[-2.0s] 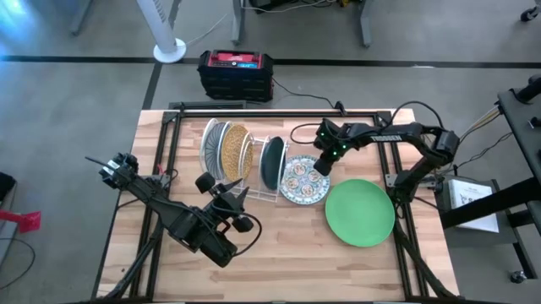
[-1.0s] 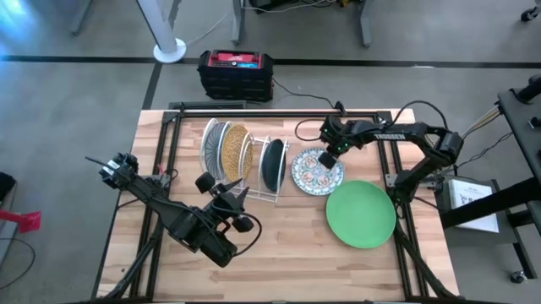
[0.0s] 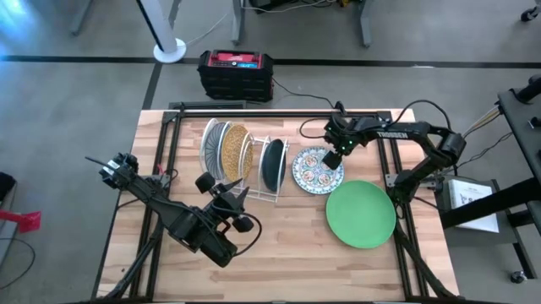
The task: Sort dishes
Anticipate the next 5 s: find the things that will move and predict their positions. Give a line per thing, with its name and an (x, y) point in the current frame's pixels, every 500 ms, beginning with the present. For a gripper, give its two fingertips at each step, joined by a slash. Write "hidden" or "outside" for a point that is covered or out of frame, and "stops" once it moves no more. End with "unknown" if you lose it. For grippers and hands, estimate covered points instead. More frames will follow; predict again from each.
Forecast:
robot's left gripper: (243, 179)/(249, 186) (243, 179)/(249, 186) (243, 179)/(249, 186) (244, 177)/(250, 183) (269, 166)/(269, 167) (290, 166)/(290, 166) (286, 171)/(286, 171) (281, 171)/(281, 171) (259, 160)/(259, 160) (240, 161)/(240, 161) (240, 173)/(240, 173)
robot's right gripper: (330, 160)/(337, 152) (327, 162)/(332, 156) (328, 156)/(328, 156) (333, 149)/(333, 149) (338, 148)/(338, 148) (342, 158)/(342, 158) (345, 170)/(345, 170) (356, 175)/(356, 175) (359, 176)/(359, 176) (350, 174)/(350, 174) (348, 179)/(349, 178)

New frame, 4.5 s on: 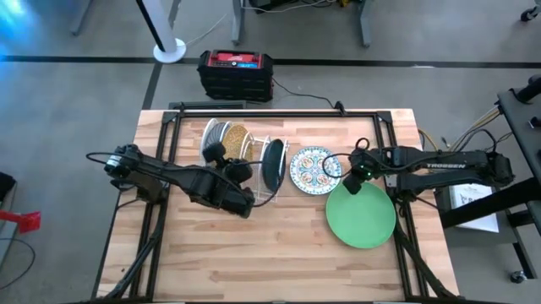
green plate: (361, 214) (361, 214) (361, 214) (361, 215) (354, 217) (337, 216) (328, 205) (320, 198) (312, 206) (304, 209) (297, 203)
robot's left gripper: (240, 161)/(240, 161) (240, 173)/(240, 173) (242, 182)/(242, 182) (243, 183)/(243, 183) (243, 183)/(243, 183) (248, 186)/(248, 186) (263, 196)/(264, 198) (278, 208)/(285, 218) (279, 205)/(289, 214) (283, 211)/(291, 219) (270, 203)/(272, 205)
robot's right gripper: (350, 174)/(350, 174) (348, 179)/(349, 178) (348, 183)/(351, 177) (347, 186)/(351, 179) (348, 189)/(350, 184) (349, 186)/(349, 186) (345, 176)/(345, 176) (339, 163)/(339, 163) (330, 172)/(330, 172) (324, 174)/(324, 174) (321, 175)/(321, 174)

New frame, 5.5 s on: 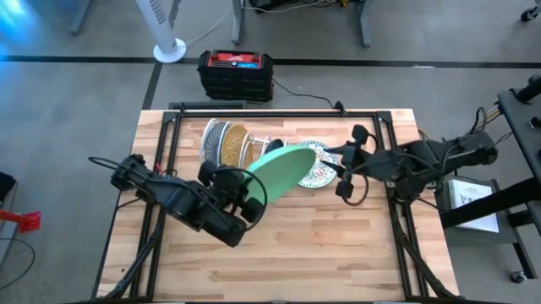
green plate: (276, 177) (253, 134) (227, 105) (206, 89) (198, 85) (192, 84) (186, 84) (197, 95) (216, 85) (224, 89) (217, 98)
robot's left gripper: (249, 175)/(251, 177) (232, 137)/(234, 139) (190, 106)/(192, 107) (181, 96)/(183, 97) (177, 95)/(180, 96) (168, 91)/(170, 92) (163, 93)/(165, 93) (174, 103)/(176, 104) (201, 97)/(203, 98) (200, 94)/(202, 95) (194, 107)/(196, 108)
robot's right gripper: (322, 161)/(324, 152) (310, 128)/(312, 121) (282, 103)/(282, 99) (262, 90)/(262, 90) (249, 92)/(249, 92) (244, 111)/(244, 111) (232, 112)/(232, 112) (250, 94)/(250, 94) (264, 92)/(264, 92) (280, 96)/(280, 96) (281, 104)/(281, 104)

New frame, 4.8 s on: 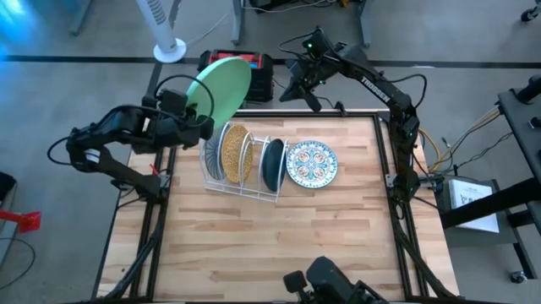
green plate: (217, 96) (218, 100) (218, 105) (218, 108) (220, 109) (219, 104) (216, 98) (218, 101) (219, 103) stops
robot's left gripper: (194, 102)/(196, 103) (195, 110)/(197, 111) (194, 110)/(196, 111) (196, 117)/(199, 118) (196, 118)/(199, 119) (196, 113)/(199, 114) (195, 106)/(198, 107) stops
robot's right gripper: (281, 101)/(281, 101) (281, 107)/(281, 107) (281, 112)/(281, 112) (281, 115)/(281, 115) (281, 115)/(281, 115) (281, 115)/(281, 115) (287, 119)/(287, 119) (297, 126)/(297, 126) (313, 121)/(313, 121) (326, 136)/(326, 136) (327, 146)/(330, 143)

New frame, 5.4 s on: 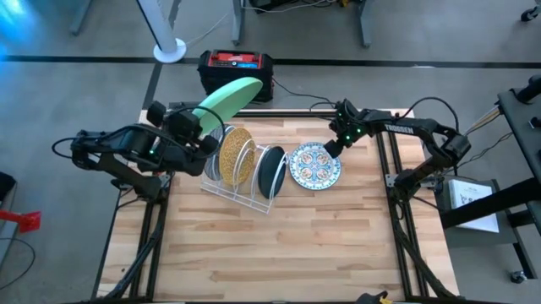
blue floral patterned plate: (314, 165) (314, 165) (314, 165) (314, 167) (316, 171) (323, 175) (325, 175) (325, 176) (331, 179) (334, 180) (335, 181)
robot's right gripper: (327, 151)/(333, 146) (327, 157)/(333, 152) (327, 156)/(331, 154) (328, 154)/(328, 154) (335, 158)/(335, 158) (342, 160)/(343, 160) (345, 152)/(348, 150) (328, 162)/(328, 162) (330, 172)/(331, 172) (335, 161)/(335, 161) (304, 119)/(304, 119)

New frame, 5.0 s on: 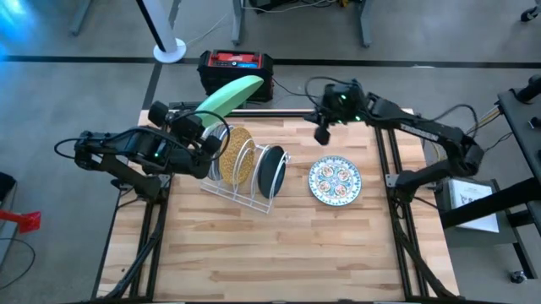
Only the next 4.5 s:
green plate: (227, 105) (224, 121) (222, 137) (222, 161) (228, 216) (223, 250) (217, 267) (211, 276) stops
robot's left gripper: (200, 107)/(203, 109) (198, 103)/(201, 105) (209, 136)/(211, 138) (193, 146)/(196, 149) (207, 209)/(207, 212) (197, 243)/(198, 247) (193, 256)/(194, 259) (185, 268)/(187, 271) stops
robot's right gripper: (304, 119)/(304, 119) (272, 111)/(272, 111) (281, 98)/(281, 98) (267, 89)/(267, 89) (263, 107)/(262, 103) (287, 144)/(285, 140) (286, 151)/(285, 148) (295, 147)/(294, 142) (291, 152)/(290, 143) (287, 157)/(285, 149)

